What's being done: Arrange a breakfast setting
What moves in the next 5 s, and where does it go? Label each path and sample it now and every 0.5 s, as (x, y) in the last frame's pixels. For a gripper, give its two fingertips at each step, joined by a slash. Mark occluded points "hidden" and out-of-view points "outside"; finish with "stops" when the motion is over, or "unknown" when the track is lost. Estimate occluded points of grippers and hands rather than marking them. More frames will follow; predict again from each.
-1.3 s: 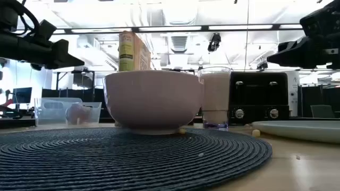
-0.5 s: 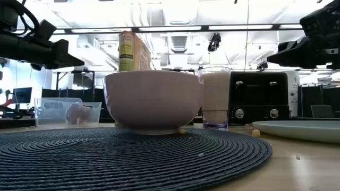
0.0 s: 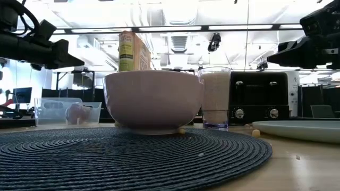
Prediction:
robot's left gripper: (83, 64)/(83, 64) (83, 64)/(83, 64) (83, 64)/(83, 64) (89, 49)/(89, 49) (92, 18)/(92, 18) (121, 23)/(121, 23) (101, 55)/(101, 55) (111, 77)/(111, 77) (115, 71)/(115, 71) (109, 75)/(119, 76) (109, 84)/(122, 85)
robot's right gripper: (272, 65)/(272, 65) (272, 65)/(272, 65) (272, 64)/(272, 64) (271, 36)/(271, 36) (266, 32)/(266, 32) (256, 37)/(256, 37) (248, 37)/(248, 37) (244, 44)/(244, 44) (241, 46)/(241, 46) stops

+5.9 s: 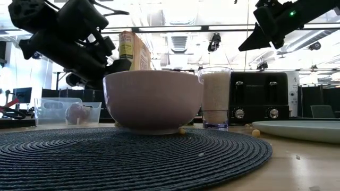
yellow Panda Puffs cereal box: (134, 81) (134, 81) (133, 82) (129, 81) (126, 81) (126, 81) (127, 82) (127, 79) (122, 58) (115, 31) (108, 4)
robot's left gripper: (116, 90)/(130, 90) (118, 87)/(133, 86) (119, 87)/(133, 86) (113, 86)/(118, 87) (101, 93)/(110, 94) (101, 99)/(109, 100) (103, 104)/(110, 106) (108, 102)/(110, 102) (115, 63)/(117, 63) (101, 23)/(101, 22) outside

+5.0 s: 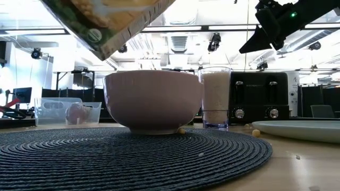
yellow Panda Puffs cereal box: (107, 3) (78, 17) (60, 23) (60, 27) (62, 26) (64, 22) (71, 24) (74, 25) (74, 25) (77, 23) (78, 21)

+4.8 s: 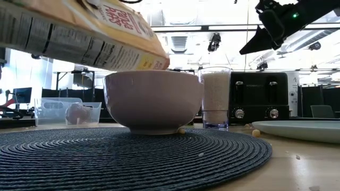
yellow Panda Puffs cereal box: (79, 22) (78, 18) (81, 14) (77, 21) (73, 21) (73, 25) (71, 26) (74, 29) (73, 32) (72, 33) (70, 30)

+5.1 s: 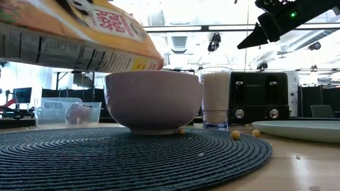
yellow Panda Puffs cereal box: (70, 29) (66, 25) (63, 25) (64, 30) (67, 19) (65, 26) (64, 29) (69, 32) (110, 7) (141, 15) (146, 34)
robot's left gripper: outside outside outside outside outside outside outside outside outside (109, 15)/(109, 14) (126, 44)/(127, 44)
robot's right gripper: (239, 46)/(239, 46) (239, 46)/(239, 46) (239, 46)/(239, 46) (239, 46)/(239, 46) (239, 46)/(239, 46) (239, 46)/(239, 46) (240, 46)/(240, 46) (240, 46)/(240, 46) (239, 46)/(239, 46) (239, 46)/(239, 46) (234, 34)/(234, 34)

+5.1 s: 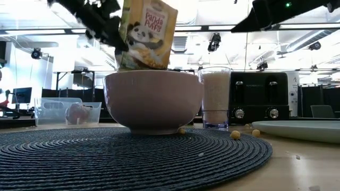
yellow Panda Puffs cereal box: (147, 38) (139, 54) (139, 67) (140, 83) (139, 86) (137, 86) stops
robot's left gripper: (125, 49)/(126, 49) (121, 72)/(122, 72) (120, 81)/(121, 81) (120, 91)/(121, 92) (118, 99)/(120, 100) (118, 103)/(119, 103) (113, 105)/(118, 107) (107, 93)/(112, 94) (113, 54)/(116, 54) (104, 26)/(109, 28) (101, 33)/(106, 36)
robot's right gripper: (233, 30)/(233, 30) (234, 35)/(234, 35) (235, 34)/(235, 34) (235, 32)/(235, 32) (235, 32)/(235, 32) (235, 33)/(235, 33) (235, 35)/(235, 35) (233, 33)/(233, 33) (212, 25)/(212, 25) (203, 33)/(203, 33) (186, 31)/(186, 31)

